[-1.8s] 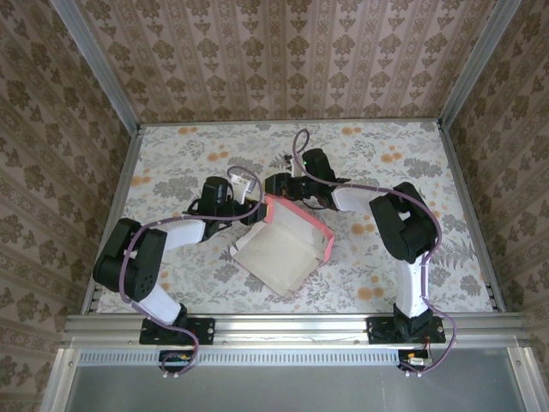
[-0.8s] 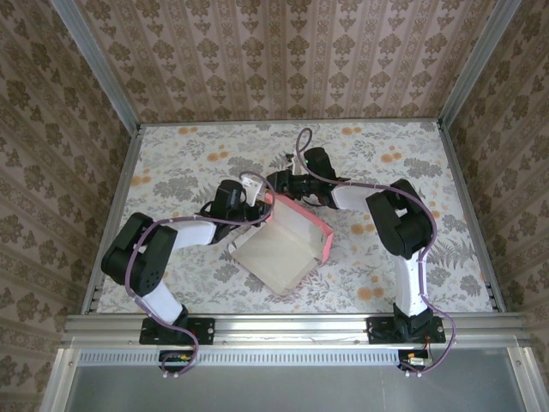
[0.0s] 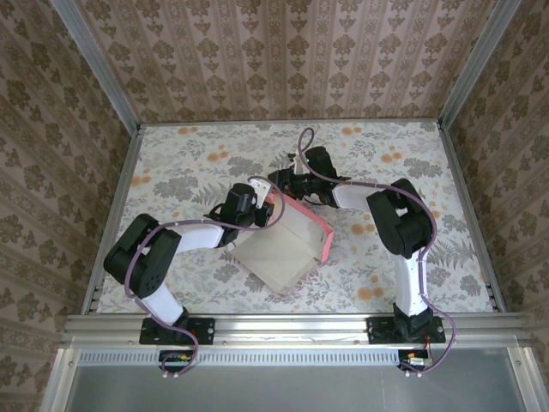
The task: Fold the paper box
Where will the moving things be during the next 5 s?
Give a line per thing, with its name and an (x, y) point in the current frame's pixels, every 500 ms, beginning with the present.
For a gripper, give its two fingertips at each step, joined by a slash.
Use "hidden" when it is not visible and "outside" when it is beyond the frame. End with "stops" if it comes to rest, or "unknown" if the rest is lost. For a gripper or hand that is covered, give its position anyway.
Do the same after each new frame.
pink paper box: (282, 242) (286, 241) (286, 243) (286, 243) (286, 243) (284, 241) (275, 240) stops
robot's left gripper: (267, 203)/(270, 204) (264, 210)/(268, 212) (268, 230)/(273, 233) (269, 254)/(275, 257) (271, 256)/(276, 259) (277, 264)/(282, 266) (281, 268)/(287, 271) (280, 255)/(286, 259) (266, 261)/(272, 264) (269, 261)/(275, 263) (271, 260)/(276, 263)
robot's right gripper: (263, 185)/(270, 190) (272, 179)/(283, 186) (288, 187)/(302, 190) (327, 226)/(345, 226) (331, 235)/(344, 236) (334, 237)/(338, 237) (310, 216)/(317, 215) (309, 210)/(320, 208) (313, 226)/(323, 226) (307, 220)/(316, 220) (314, 215)/(320, 215)

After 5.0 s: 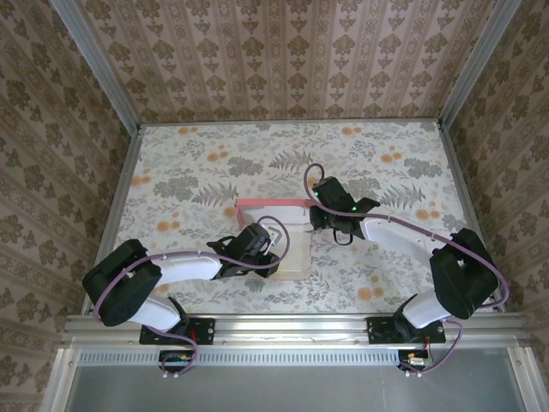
pink paper box: (274, 238) (275, 237) (276, 238) (277, 247) (279, 257) (284, 262) (293, 260) (295, 261) stops
robot's left gripper: (271, 260)/(276, 263) (274, 259)/(279, 262) (277, 259)/(281, 261) (276, 257)/(281, 259) (254, 212)/(261, 214) (256, 211)/(264, 212) (262, 208)/(271, 210) (262, 206)/(271, 208) (267, 196)/(276, 198) (284, 200)/(293, 202) (289, 196)/(299, 199)
robot's right gripper: (314, 215)/(320, 215) (311, 217)/(312, 217) (307, 218)/(308, 217) (306, 219)/(306, 219) (290, 221)/(290, 221) (278, 227)/(278, 227) (277, 228)/(278, 227) (282, 225)/(282, 224) (298, 218)/(299, 218) (305, 220)/(306, 220) (305, 220)/(306, 220)

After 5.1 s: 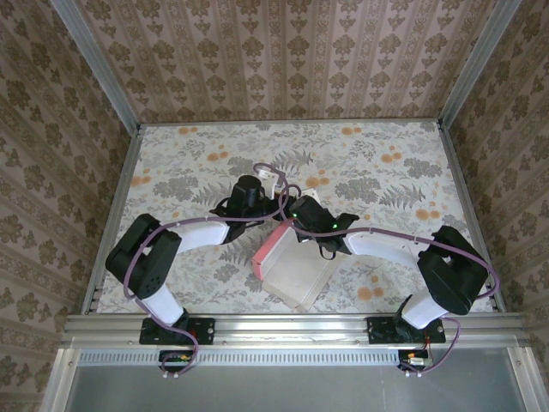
robot's right gripper: (305, 220)/(306, 220) (305, 225)/(306, 224) (301, 227)/(306, 226) (306, 220)/(316, 218) (309, 221)/(331, 216) (323, 228)/(347, 215) (314, 231)/(329, 220) (303, 222)/(315, 212) (295, 219)/(304, 211) (295, 216)/(300, 212) (297, 214)/(300, 211)

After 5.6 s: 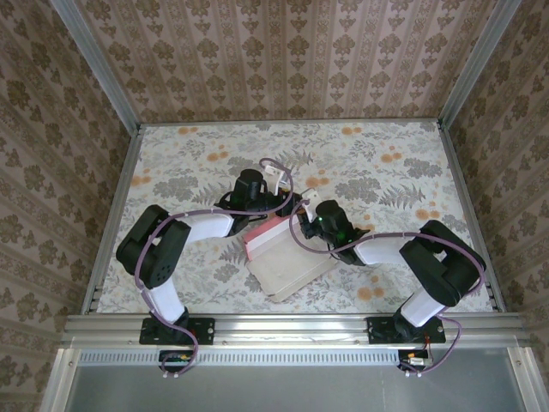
pink paper box: (290, 253) (290, 253) (290, 253) (290, 253) (290, 254) (291, 254) (291, 252) (290, 244) (291, 238) (291, 231) (287, 233)
robot's left gripper: (298, 196)/(306, 200) (298, 196)/(306, 199) (298, 196)/(307, 200) (295, 189)/(307, 198) (298, 207)/(310, 218) (299, 208)/(306, 215) (300, 208)/(304, 212) (269, 203)/(275, 203) (266, 207)/(271, 205) (250, 204)/(258, 200) (243, 188)/(254, 192)
robot's right gripper: (301, 210)/(303, 209) (301, 210)/(307, 207) (307, 222)/(324, 212) (326, 231)/(354, 221) (331, 236)/(357, 229) (331, 236)/(357, 230) (331, 236)/(357, 231) (328, 234)/(349, 234) (322, 235)/(330, 235) (321, 223)/(322, 223) (308, 212)/(309, 211)

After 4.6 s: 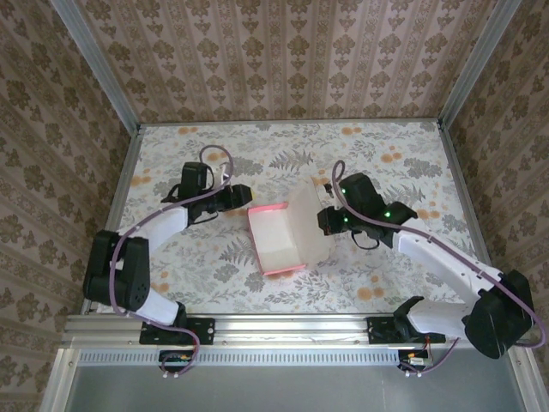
pink paper box: (292, 230) (286, 233) (286, 234) (287, 233) (288, 234) (287, 236) (293, 235) (292, 238) (295, 238) (298, 238) (300, 240)
robot's left gripper: (245, 198)/(254, 195) (244, 185)/(255, 191) (259, 184)/(265, 194) (273, 193)/(276, 200) (272, 198)/(274, 202) (274, 201)/(274, 202) (274, 200)/(274, 200) (270, 205)/(270, 205) (270, 206)/(271, 207) (270, 208)/(273, 211) (268, 211)/(272, 214)
robot's right gripper: (319, 219)/(320, 219) (307, 213)/(307, 212) (305, 213)/(306, 213) (305, 213)/(306, 213) (306, 214)/(307, 213) (307, 213)/(307, 213) (302, 215)/(311, 208) (319, 219)/(337, 212) (327, 223)/(336, 221) (332, 221)/(340, 221) (334, 226)/(345, 225)

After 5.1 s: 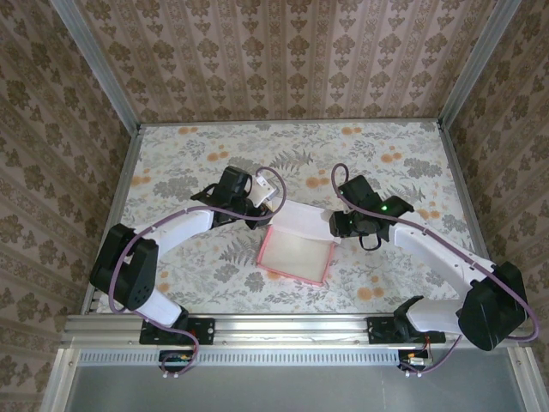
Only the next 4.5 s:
pink paper box: (300, 241) (300, 242) (302, 237) (308, 226) (305, 214) (305, 218) (305, 225) (305, 232) (306, 236) (306, 238)
robot's left gripper: (268, 210)/(272, 214) (266, 213)/(270, 217) (269, 213)/(269, 213) (277, 206)/(277, 206) (275, 189)/(275, 189) (276, 197)/(276, 197) (276, 202)/(276, 202) (276, 210)/(276, 210) (275, 217)/(275, 217) (274, 216)/(274, 216)
robot's right gripper: (335, 226)/(344, 226) (337, 229)/(346, 228) (341, 230)/(343, 230) (344, 218)/(345, 218) (340, 203)/(340, 203) (340, 210)/(341, 210) (339, 214)/(340, 214) (341, 222)/(341, 222) (340, 226)/(341, 226) (337, 233)/(345, 233)

